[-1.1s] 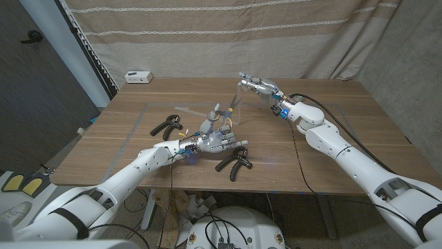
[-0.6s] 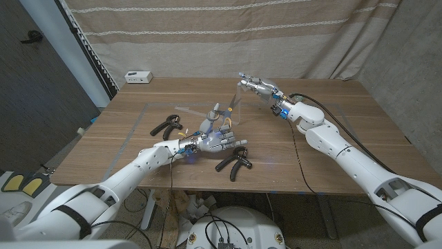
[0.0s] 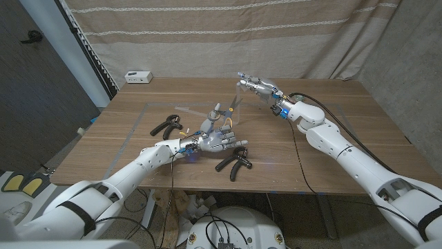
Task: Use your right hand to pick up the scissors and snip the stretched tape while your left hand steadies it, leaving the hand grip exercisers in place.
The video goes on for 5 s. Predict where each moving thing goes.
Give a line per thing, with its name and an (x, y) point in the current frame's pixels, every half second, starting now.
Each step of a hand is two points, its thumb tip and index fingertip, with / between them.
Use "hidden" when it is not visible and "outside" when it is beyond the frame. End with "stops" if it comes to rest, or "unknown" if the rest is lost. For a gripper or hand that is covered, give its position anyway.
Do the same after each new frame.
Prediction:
scissors with yellow and grey handles: (227, 113) (227, 113) (227, 113) (227, 112) (227, 112) (226, 112) (226, 111) (226, 110) (225, 108) (224, 105) (222, 104)
long translucent tape strip: (238, 103) (238, 103) (237, 103) (237, 104) (237, 104) (237, 104) (237, 104) (237, 104) (235, 103) (232, 103) (229, 103)
left robot hand: (219, 104)/(230, 127) (219, 104)/(230, 126) (219, 103)/(230, 126) (218, 103)/(229, 125) (217, 103)/(229, 125) (217, 103)/(228, 124) (216, 103)/(227, 123) (218, 103)/(227, 122) (219, 103)/(226, 120) stops

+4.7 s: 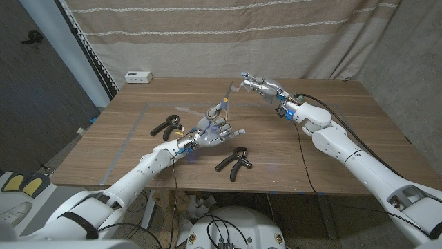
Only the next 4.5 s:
scissors with yellow and grey handles: (223, 104) (221, 103) (220, 102) (218, 102) (218, 101) (218, 101) (219, 102) (218, 102) (215, 101) (212, 100)
long translucent tape strip: (231, 102) (228, 104) (225, 106) (223, 106) (222, 106) (229, 113) (235, 121) (240, 127) stops
left robot hand: (220, 104)/(224, 118) (219, 104)/(223, 118) (218, 104)/(222, 118) (217, 102)/(220, 116) (216, 102)/(220, 116) (216, 101)/(221, 116) (215, 101)/(222, 117) (214, 101)/(222, 117) (211, 100)/(219, 116) (209, 99)/(216, 116)

